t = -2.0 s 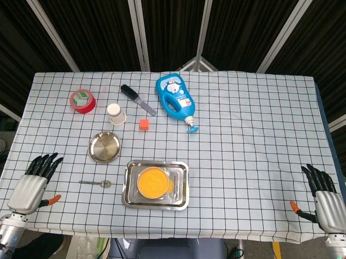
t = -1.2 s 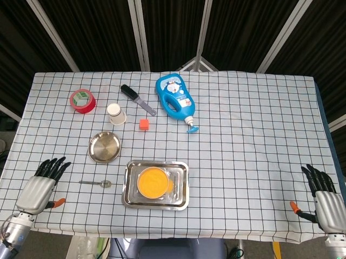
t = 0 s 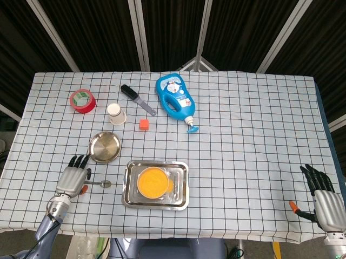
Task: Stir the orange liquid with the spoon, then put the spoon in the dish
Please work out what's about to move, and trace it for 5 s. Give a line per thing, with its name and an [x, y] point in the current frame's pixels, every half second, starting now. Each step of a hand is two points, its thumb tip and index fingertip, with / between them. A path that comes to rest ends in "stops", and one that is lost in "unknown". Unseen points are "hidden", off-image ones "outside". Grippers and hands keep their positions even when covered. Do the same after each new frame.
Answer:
metal spoon: [97, 183] [97, 183] [97, 184] [103, 181] [119, 173] [144, 178] [149, 176] stops
left hand: [86, 187]/[89, 179] [88, 185]/[90, 180] [88, 185]/[90, 181] [94, 182]/[96, 177] [108, 172]/[110, 167] [135, 176]/[138, 171] [138, 176]/[141, 169] [131, 177]/[136, 163] [132, 177]/[136, 166] [137, 176]/[140, 168] [138, 176]/[141, 169]

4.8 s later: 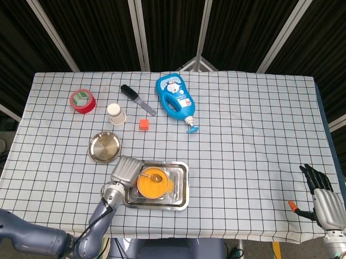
left hand: [138, 176]/[141, 169] [138, 176]/[141, 169] [138, 174]/[141, 167] [138, 170]/[143, 163] [139, 169]/[145, 163] [142, 169]/[150, 164] [146, 173]/[156, 169] [146, 173]/[156, 170] [142, 169]/[150, 165] [146, 174]/[156, 170] [146, 175]/[157, 171]

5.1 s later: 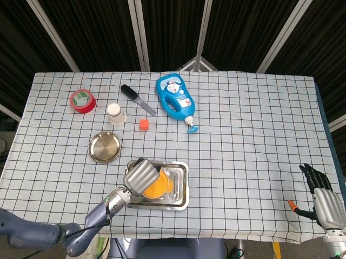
metal spoon: [152, 179] [153, 179] [154, 181] [156, 181] [155, 184] [151, 179] [151, 176] [155, 181] [151, 174] [149, 170] [154, 175]
left hand: [145, 175]/[157, 172] [144, 175]/[158, 174] [142, 176]/[161, 179] [144, 176]/[163, 180] [144, 179]/[163, 184] [142, 174]/[158, 176] [142, 170]/[158, 173] [145, 176]/[162, 179] [142, 169]/[157, 169] [141, 165]/[155, 165] [145, 170]/[160, 172]

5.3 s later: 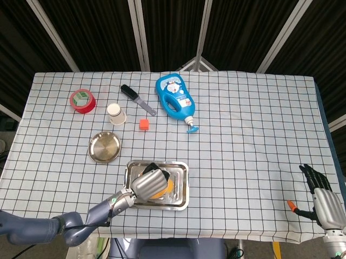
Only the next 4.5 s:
metal spoon: [158, 181] [155, 181] [153, 179] [153, 179] [152, 175] [134, 162] [101, 146] [92, 147] [94, 149] [96, 149]
left hand: [149, 176]/[165, 179] [145, 176]/[162, 179] [143, 174]/[159, 177] [142, 175]/[160, 178] [141, 171]/[159, 174] [126, 158]/[138, 158] [95, 145]/[99, 138] [85, 147]/[89, 140] [86, 153]/[90, 142] [84, 158]/[84, 144]

